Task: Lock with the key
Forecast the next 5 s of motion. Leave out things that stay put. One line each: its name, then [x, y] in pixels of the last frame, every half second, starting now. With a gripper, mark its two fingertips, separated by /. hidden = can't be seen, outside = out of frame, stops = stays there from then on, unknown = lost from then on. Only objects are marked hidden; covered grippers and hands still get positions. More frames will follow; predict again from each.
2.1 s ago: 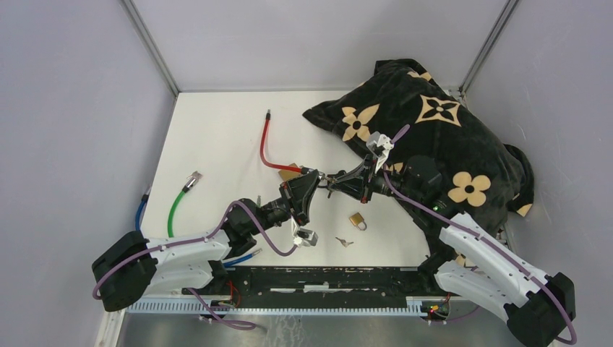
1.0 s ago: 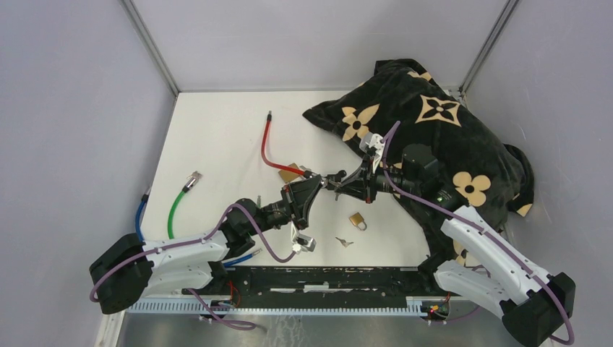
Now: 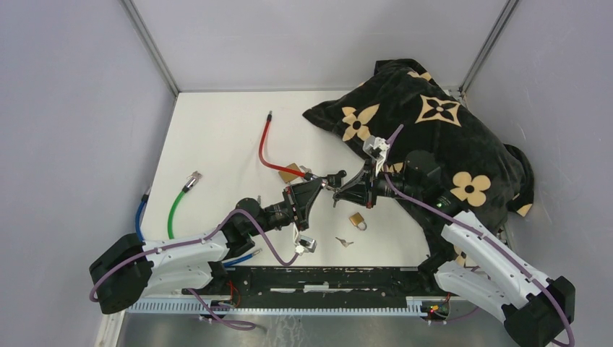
robot's left gripper: [323, 182]/[323, 183] [323, 182]/[323, 183] [323, 182]/[323, 183] [323, 182]/[323, 183] [323, 182]/[323, 183] [324, 182]/[324, 183] [324, 180]/[324, 181] [319, 173]/[319, 174] [318, 171]/[318, 172] [324, 182]/[324, 183] [329, 193]/[329, 194]
robot's right gripper: [335, 193]/[335, 193] [336, 192]/[336, 192] [334, 190]/[334, 190] [335, 191]/[335, 191] [335, 191]/[335, 191] [334, 190]/[334, 190] [330, 186]/[330, 186] [324, 177]/[324, 177] [320, 174]/[320, 174] [321, 187]/[326, 176] [327, 192]/[336, 172]

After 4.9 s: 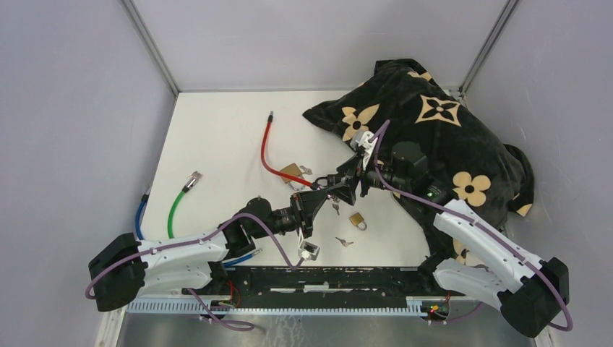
red cable lock with keys: [284, 165] [284, 165] [284, 165] [282, 164] [280, 164] [279, 166] [279, 177] stops
robot's left gripper: [329, 193]/[329, 194] [328, 191]/[328, 192] [329, 191]/[328, 192] [327, 189]/[327, 190] [327, 187]/[327, 189] [325, 187]/[325, 189] [328, 202]/[328, 216] [313, 200]/[313, 222] [315, 219]/[315, 220] [312, 214]/[312, 216] [311, 216]/[311, 217]
robot's right gripper: [327, 190]/[337, 170] [330, 203]/[338, 184] [326, 196]/[334, 181] [323, 196]/[332, 181] [321, 196]/[329, 182] [323, 189]/[326, 185] [331, 213]/[334, 209] [334, 222]/[337, 219] [330, 223]/[335, 214] [340, 218]/[345, 211] [340, 219]/[341, 219]

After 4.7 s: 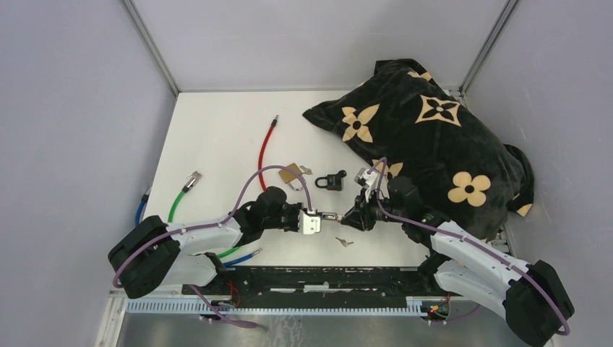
red cable lock with keys: [279, 181] [278, 182] [280, 178] [283, 175] [285, 173] [294, 169] [302, 165] [302, 165] [298, 166] stops
robot's left gripper: [312, 214]/[312, 215] [310, 217]/[310, 218] [314, 210]/[314, 211] [311, 195]/[311, 197] [313, 194]/[313, 195] [304, 167]/[308, 194] [261, 139]/[277, 163] [271, 158]/[272, 160] [276, 153]/[277, 155] [269, 173]/[270, 175] [259, 174]/[261, 176]
robot's right gripper: [341, 221]/[343, 217] [339, 220]/[339, 220] [337, 216]/[346, 189] [324, 212]/[331, 191] [321, 209]/[322, 205] [326, 200]/[328, 195] [328, 181]/[329, 176] [328, 176]/[329, 170] [324, 169]/[326, 163] [322, 199]/[327, 177] [336, 191]/[344, 163]

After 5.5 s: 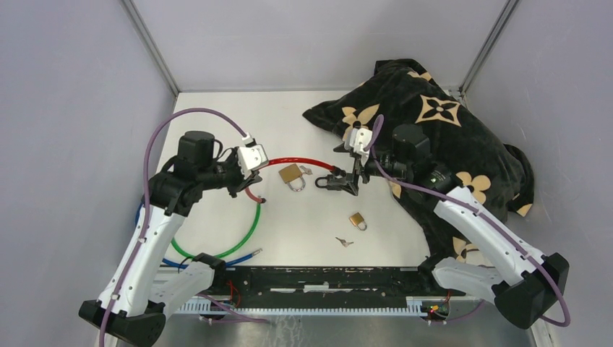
red cable lock with keys: [295, 171] [296, 167] [298, 164] [302, 151] [304, 147] [311, 135] [325, 114] stops
robot's left gripper: [260, 175]/[261, 178] [262, 176]/[263, 178] [272, 176]/[278, 185] [272, 189]/[277, 196] [278, 185]/[282, 191] [286, 178]/[286, 178] [305, 149]/[305, 149] [304, 139]/[304, 139] [305, 143]/[305, 143] stops
robot's right gripper: [328, 181]/[334, 151] [317, 167]/[317, 166] [332, 150]/[332, 149] [341, 139]/[342, 138] [341, 135]/[341, 134] [343, 127]/[344, 126] stops

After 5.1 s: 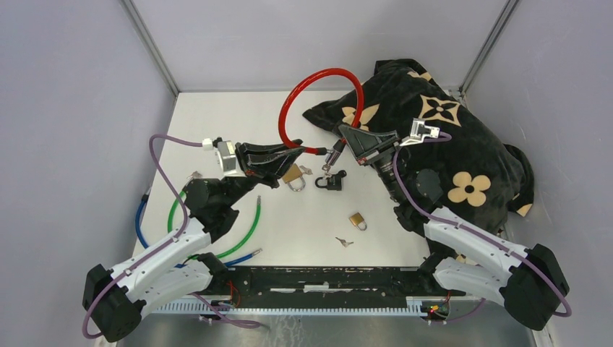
red cable lock with keys: [323, 111] [326, 111] [324, 114] [323, 114] [327, 113] [334, 111] [338, 139] [334, 132] [329, 123] [321, 116] [320, 113]
robot's left gripper: [303, 144]/[303, 144] [307, 145]/[307, 145] [304, 147]/[304, 147] [304, 147]/[304, 147] [309, 143]/[309, 143] [314, 140]/[314, 140] [322, 165]/[322, 165] [321, 158]/[321, 158] [320, 145]/[323, 149] [320, 145]/[329, 157] [318, 144]/[333, 166]
robot's right gripper: [342, 124]/[342, 124] [345, 124]/[345, 124] [344, 126]/[344, 125] [344, 127]/[344, 126] [348, 121]/[348, 121] [352, 114]/[352, 114] [345, 155]/[345, 155] [332, 148]/[333, 149] [337, 139]/[337, 139] [332, 135]/[332, 135] [338, 135]/[338, 134]

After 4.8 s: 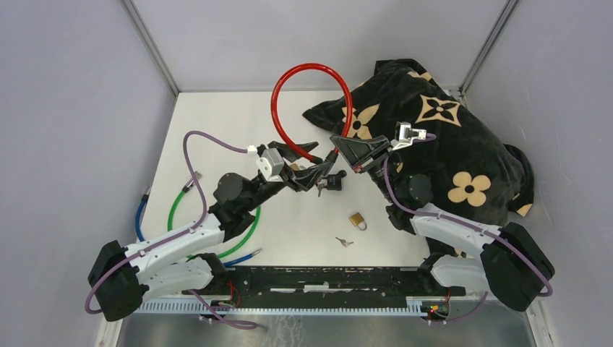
red cable lock with keys: [315, 113] [321, 123] [314, 156] [305, 180] [292, 201] [285, 198] [275, 186] [269, 173] [262, 160] [257, 145] [282, 171]
robot's left gripper: [319, 144]/[331, 161] [314, 159]/[329, 189] [310, 189]/[313, 219] [314, 162]/[313, 193] [311, 181]/[310, 188] [295, 183]/[295, 185] [261, 155]/[263, 156] [254, 151]/[256, 151] [246, 138]/[248, 138] [246, 124]/[249, 125] [272, 146]/[274, 148]
robot's right gripper: [332, 136]/[332, 136] [343, 137]/[344, 136] [338, 157]/[339, 157] [331, 180]/[332, 179] [324, 193]/[324, 192] [323, 180]/[332, 155] [342, 159]/[360, 152] [302, 199]/[314, 183] [302, 203]/[317, 182] [311, 172]/[330, 154] [317, 160]/[331, 125]

